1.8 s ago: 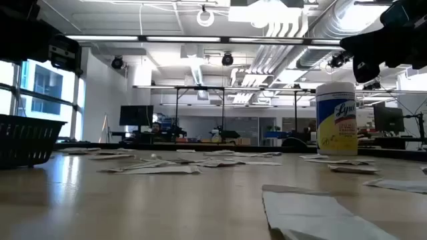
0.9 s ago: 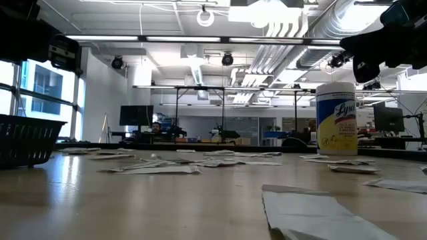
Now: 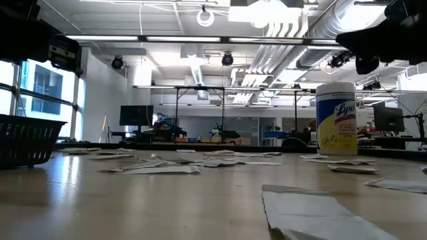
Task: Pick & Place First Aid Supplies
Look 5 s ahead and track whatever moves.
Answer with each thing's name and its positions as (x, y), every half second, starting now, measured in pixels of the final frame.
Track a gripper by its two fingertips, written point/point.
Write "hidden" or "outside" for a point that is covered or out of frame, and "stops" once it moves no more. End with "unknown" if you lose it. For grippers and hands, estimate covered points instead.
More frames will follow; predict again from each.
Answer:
robot's right gripper: (336, 37)/(336, 37) (336, 25)/(336, 25) (320, 31)/(320, 31) (315, 43)/(315, 44) (376, 122)/(370, 121) (373, 159)/(368, 154) (364, 162)/(362, 159) (364, 157)/(362, 155) (377, 165)/(374, 163) (373, 167)/(371, 164) (377, 161)/(377, 161)

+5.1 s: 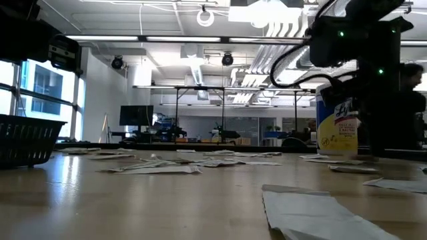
small square wipe packet: (360, 157) (310, 122) (274, 94) (238, 65) (202, 37) (201, 29) (201, 28) (194, 34) (101, 34) hidden hidden
robot's left gripper: (45, 35)/(45, 34) (71, 40)/(71, 40) (97, 35)/(97, 35) (106, 43)/(106, 43) (133, 50)/(129, 46) (172, 40)/(163, 30) (206, 40)/(196, 27) (203, 35)/(203, 34) (115, 26)/(115, 26) outside outside
robot's right gripper: (376, 155)/(376, 155) (322, 112)/(322, 112) (251, 60)/(251, 60) (240, 49)/(240, 49) (221, 38)/(221, 38) (222, 30)/(222, 30) (221, 29)/(221, 29) (219, 34)/(219, 35) (225, 4)/(223, 15) (221, 18)/(221, 27) (222, 16)/(221, 27)

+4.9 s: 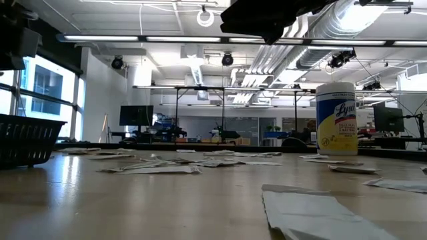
square packet with dark label: (216, 163) (216, 163) (216, 163) (216, 163) (216, 163) (210, 163) (208, 162) (206, 135) (201, 118) (193, 109) (189, 106)
robot's left gripper: outside outside (3, 94)/outside (75, 65)/(68, 66) (101, 37)/(99, 38) (103, 34)/(102, 34) (108, 27)/(108, 26) (130, 50)/(131, 50) (176, 91)/(173, 95) (181, 95)/(171, 105) (186, 93)/(186, 93)
robot's right gripper: (221, 18)/(221, 27) (221, 17)/(220, 28) (222, 19)/(220, 30) (221, 130)/(217, 129) (218, 160)/(215, 156) (214, 168)/(212, 164) (216, 172)/(215, 171) (208, 121)/(208, 121) (203, 103)/(203, 103) (194, 92)/(194, 92) (189, 85)/(189, 85)

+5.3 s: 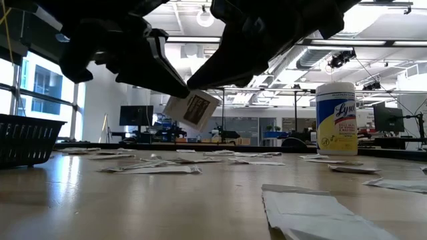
square packet with dark label: (191, 108) (87, 45) hidden hidden hidden hidden hidden hidden hidden hidden hidden
long white bandage packet: (159, 170) (159, 170) (159, 170) (159, 170) (159, 170) (159, 170) (160, 170) (172, 169) (197, 167) stops
robot's left gripper: (187, 92)/(186, 92) (85, 28)/(85, 28) outside outside (46, 109)/(34, 107) (63, 78)/(49, 74) (72, 77)/(60, 73) (74, 76)/(62, 72) (77, 74)/(66, 69) (92, 71)/(82, 68) (95, 69)/(86, 66)
robot's right gripper: (188, 83)/(188, 84) (196, 39)/(196, 46) (198, 44)/(199, 52) (198, 43)/(198, 51) (198, 45)/(199, 52) (197, 109)/(195, 109) (195, 161)/(193, 157) (205, 173)/(204, 168) (226, 139)/(223, 136) (235, 160)/(226, 157) (233, 175)/(228, 172)

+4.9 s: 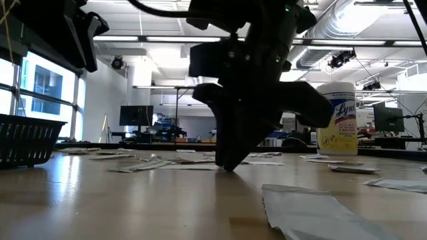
long white bandage packet: (194, 167) (198, 169) (206, 165) (214, 162) (215, 146) (213, 122) (210, 98) (186, 70) (151, 52) (112, 43) hidden
long white bandage packet: (141, 166) (150, 165) stops
robot's left gripper: (94, 70)/(84, 67) (95, 69)/(85, 65) (95, 69)/(85, 65) (98, 68)/(88, 65) (103, 64)/(94, 60) (125, 70)/(114, 67) (162, 52)/(150, 53) (184, 53)/(166, 64) (177, 59)/(174, 61) (121, 45)/(121, 45) outside
robot's right gripper: (231, 175)/(224, 171) (225, 154)/(221, 154) (236, 171)/(229, 169) (264, 172)/(258, 170) (258, 180)/(257, 180) (247, 141)/(247, 141) (230, 89)/(230, 89) (198, 58)/(198, 58) (185, 47)/(185, 47) (182, 39)/(181, 46) (180, 60)/(183, 63)

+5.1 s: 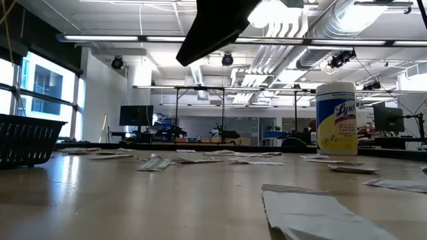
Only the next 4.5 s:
long white bandage packet: (153, 165) (153, 165) (153, 165) (153, 165) (153, 165) (153, 165) (151, 136) (149, 99) (134, 71) (89, 46)
robot's left gripper: outside outside outside (52, 8)/outside (81, 1)/outside (86, 11)/(77, 8) (104, 50)/(97, 50) (129, 78)/(120, 83) (150, 81)/(138, 86) (123, 77)/(123, 77)
robot's right gripper: (180, 60)/(183, 63) (181, 63)/(183, 65) (168, 60)/(170, 63) (146, 140)/(149, 136) (145, 167)/(148, 163) (156, 171)/(157, 170) (152, 128)/(152, 128) (157, 59)/(157, 59) (138, 36)/(138, 36) (137, 34)/(138, 36)

